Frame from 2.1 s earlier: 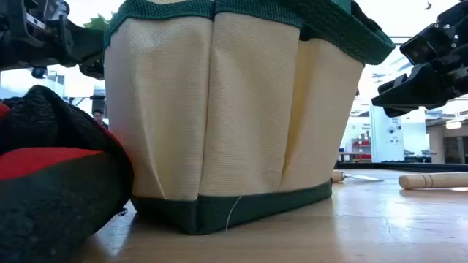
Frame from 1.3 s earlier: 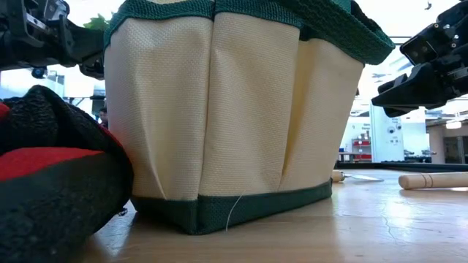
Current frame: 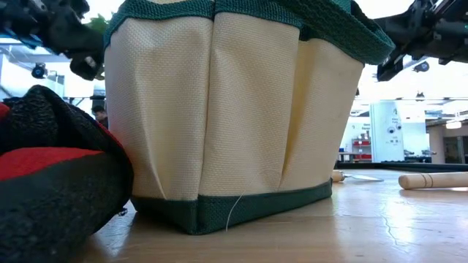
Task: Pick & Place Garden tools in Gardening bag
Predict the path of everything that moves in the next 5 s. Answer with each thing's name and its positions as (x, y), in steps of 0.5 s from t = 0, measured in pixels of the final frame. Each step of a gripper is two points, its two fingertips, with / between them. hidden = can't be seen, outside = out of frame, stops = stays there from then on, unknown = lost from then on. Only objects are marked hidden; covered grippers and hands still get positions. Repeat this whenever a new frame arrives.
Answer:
robot's left gripper: (116, 65)/(116, 64) (99, 42)/(99, 40) outside outside outside outside outside outside outside (211, 12)/(212, 4) (214, 29)/(215, 20)
robot's right gripper: (357, 29)/(357, 29) (354, 51)/(354, 51) (352, 44)/(352, 44) (351, 44)/(351, 44) (351, 45)/(351, 45) (351, 45)/(351, 45) (351, 46)/(351, 46) (349, 49)/(349, 50) (349, 50)/(349, 50) (349, 50)/(349, 50) (346, 13)/(346, 13)

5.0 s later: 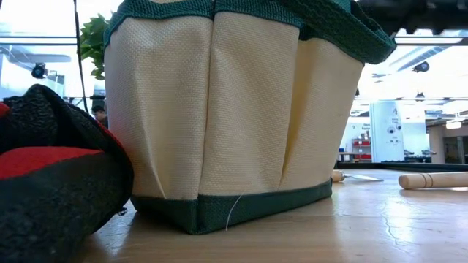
beige and green gardening bag: (235, 108) (234, 107) (234, 107) (235, 107) (235, 107) (234, 106) (240, 103) (248, 97) (250, 101) (252, 103) (253, 104)
robot's left gripper: (214, 29)/(215, 20) (207, 52)/(208, 44) (212, 22)/(212, 13) outside outside outside outside outside outside outside outside
robot's right gripper: (346, 13)/(346, 13) outside (309, 37)/(309, 37) (272, 55)/(275, 65) (261, 63)/(265, 75) (263, 75)/(269, 83) (281, 92)/(283, 93) (287, 101)/(287, 101) (285, 101)/(286, 101) (280, 86)/(285, 88) (326, 56)/(329, 56)

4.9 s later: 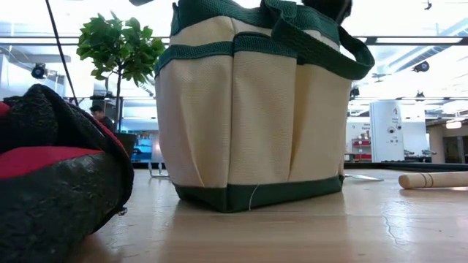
beige and green gardening bag: (253, 104) (253, 104) (253, 104) (253, 103) (251, 103) (238, 100) (235, 102) (240, 107) stops
robot's left gripper: outside outside (241, 25)/(243, 17) (233, 54)/(235, 47) (231, 84)/(233, 78) (219, 115)/(222, 110) (225, 110)/(231, 97) (229, 56)/(232, 10) (182, 22)/(185, 2) (125, 84)/(129, 74) (150, 116)/(156, 96)
robot's right gripper: (313, 60)/(316, 62) (346, 33)/(349, 35) (369, 48)/(371, 48) (374, 57)/(376, 57) (373, 57)/(375, 57) (371, 56)/(374, 57) (371, 56)/(373, 57) (370, 56)/(372, 56) (369, 57)/(370, 58) (367, 26)/(363, 33) (411, 80)/(407, 83)

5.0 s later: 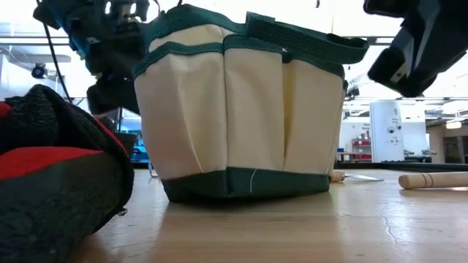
robot's left gripper: (150, 116)/(156, 96) (183, 109)/(188, 88) (236, 89)/(238, 71) (235, 88)/(236, 74) (185, 29)/(185, 14) (128, 39)/(123, 20) (56, 30)/outside (35, 83)/outside (98, 77)/(36, 28) (111, 112)/(98, 99) (104, 117)/(95, 108)
robot's right gripper: (411, 80)/(407, 83) (358, 112)/(358, 112) (338, 98)/(338, 98) (374, 111)/(374, 111) (364, 57)/(364, 57) outside outside (343, 2)/(343, 2) (323, 21)/(323, 21) (312, 43)/(313, 44) (299, 71)/(311, 75)

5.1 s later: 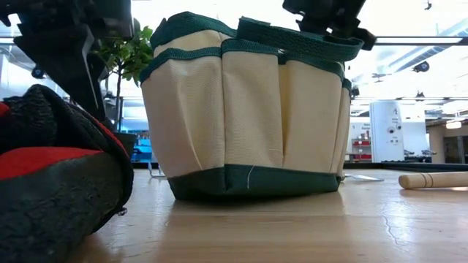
green spray bottle: hidden hidden hidden (300, 31) (295, 17) (285, 6) (275, 4) (264, 2) (255, 3) (248, 7) (235, 6)
robot's left gripper: (102, 118)/(93, 109) (99, 120)/(89, 111) (97, 122)/(86, 116) (97, 116)/(85, 107) outside outside outside outside outside outside outside
robot's right gripper: (298, 73)/(312, 78) (292, 90)/(307, 94) (300, 94)/(302, 95) (304, 17)/(304, 19) outside outside outside outside outside outside outside

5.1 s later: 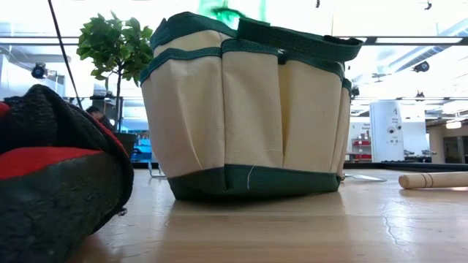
beige and green gardening bag: (246, 110) (246, 110) (249, 109) (251, 107) (234, 108) (228, 104) (223, 101) stops
green spray bottle: (233, 6) (247, 4) (209, 6) (208, 20) (174, 35) (163, 30) (154, 26) (154, 26) (154, 26) (154, 26) hidden
robot's left gripper: outside outside outside outside (179, 9)/(180, 1) (167, 7)/outside (162, 13)/outside (115, 18)/outside (83, 91)/(77, 46) (48, 101)/outside (58, 45)/(23, 12)
robot's right gripper: outside outside (337, 5)/(336, 10) outside/(327, 4) (324, 8)/(324, 12) (323, 16)/(323, 19) (322, 16)/(323, 19) (324, 22)/(324, 25) (343, 48)/(340, 52) (322, 49)/(320, 52) (306, 41)/(305, 43)

